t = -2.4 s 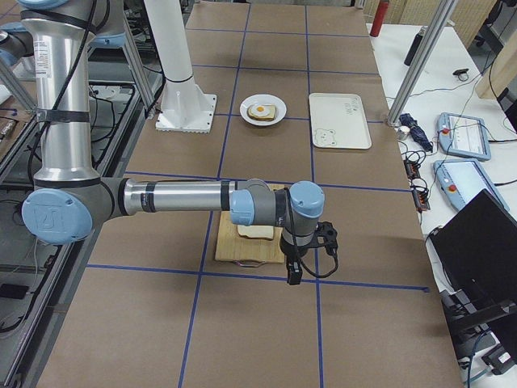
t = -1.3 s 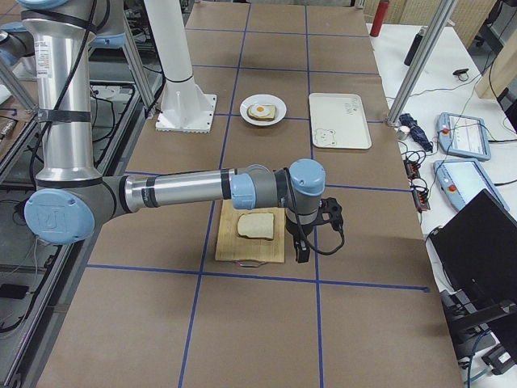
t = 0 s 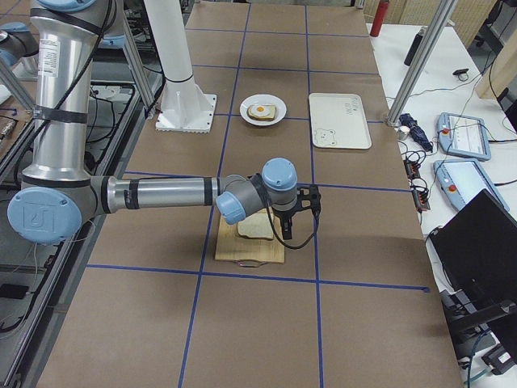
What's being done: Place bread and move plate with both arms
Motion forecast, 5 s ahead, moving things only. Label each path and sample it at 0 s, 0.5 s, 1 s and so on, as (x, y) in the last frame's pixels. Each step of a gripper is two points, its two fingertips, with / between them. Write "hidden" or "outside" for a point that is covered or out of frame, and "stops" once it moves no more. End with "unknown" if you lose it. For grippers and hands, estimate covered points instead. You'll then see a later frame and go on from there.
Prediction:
plain bread slice: (256, 226) (256, 226) (256, 226) (256, 226) (256, 226) hidden hidden hidden hidden (275, 171) hidden
robot's right gripper: (286, 210)/(289, 235) (280, 219)/(281, 241) (269, 229)/(269, 242) (266, 232)/(266, 242) (265, 232)/(266, 241) (265, 234)/(265, 236) (264, 231)/(264, 233) (265, 221)/(265, 222) (270, 203)/(270, 204) (289, 170)/(289, 171) (296, 126)/(296, 126)

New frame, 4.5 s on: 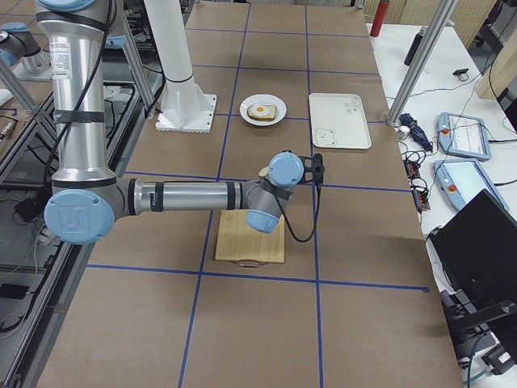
plain bread slice: (275, 171) hidden hidden (264, 111) (260, 108) stops
robot's left gripper: outside outside outside outside outside outside outside outside outside (311, 4)/(305, 9) (299, 32)/(296, 34)
robot's right gripper: (288, 173)/(288, 174) (296, 129)/(296, 129) (287, 100)/(287, 101) (269, 99)/(269, 100) (264, 109)/(264, 109) (265, 112)/(265, 112) (267, 111)/(267, 116) (282, 102)/(282, 120) (311, 118)/(311, 137) (317, 168)/(323, 188) (296, 225)/(304, 249)

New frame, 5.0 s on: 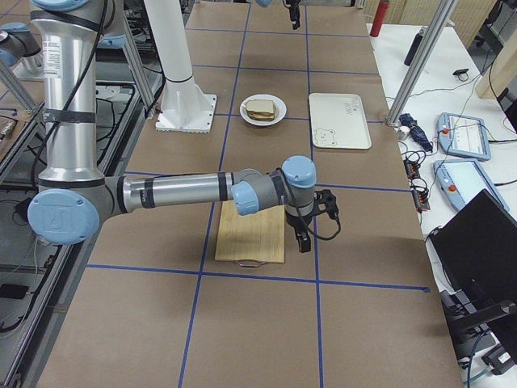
robot's left gripper: (299, 33)/(296, 35) (283, 53)/(282, 52) (269, 76)/(268, 75) (262, 93)/(262, 92) (262, 99)/(262, 98) (262, 101)/(262, 100) (261, 103)/(261, 103) (261, 104)/(261, 103) (261, 103)/(261, 103) (261, 102)/(261, 102) (265, 100)/(265, 99)
robot's right gripper: (294, 228)/(302, 252) (269, 258)/(275, 285) (270, 246)/(274, 274) (271, 243)/(275, 271) stops

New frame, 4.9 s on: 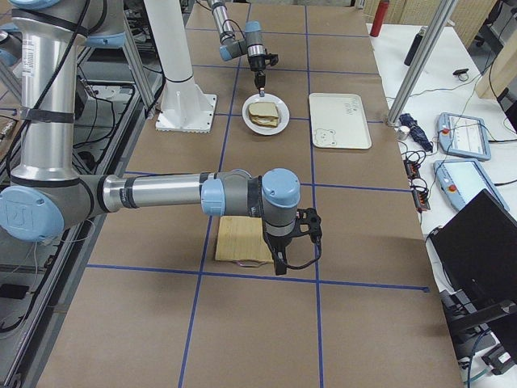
plain bread slice: (263, 110) (282, 106) (301, 102) (323, 100) (339, 103) (339, 106) stops
white round plate: (266, 114) (284, 109) (302, 105) (324, 104) (339, 106) (340, 109) stops
bread slice with fried egg: (264, 117) (283, 112) (302, 108) (324, 106) (339, 108) (340, 111) stops
robot's left gripper: (264, 100)/(264, 100) (274, 96)/(274, 95) (288, 91)/(289, 91) (313, 96)/(313, 95) (327, 98)/(327, 98) (325, 104)/(326, 103) (311, 101)/(320, 96) (294, 87)/(299, 89) (293, 59)/(289, 68) (302, 23)/(295, 31) outside/(297, 6)

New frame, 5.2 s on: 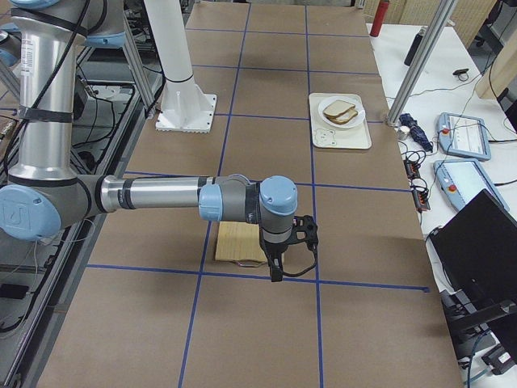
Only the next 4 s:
robot's left gripper: outside/(295, 4) outside/(286, 2) (284, 2)/(279, 7) stops

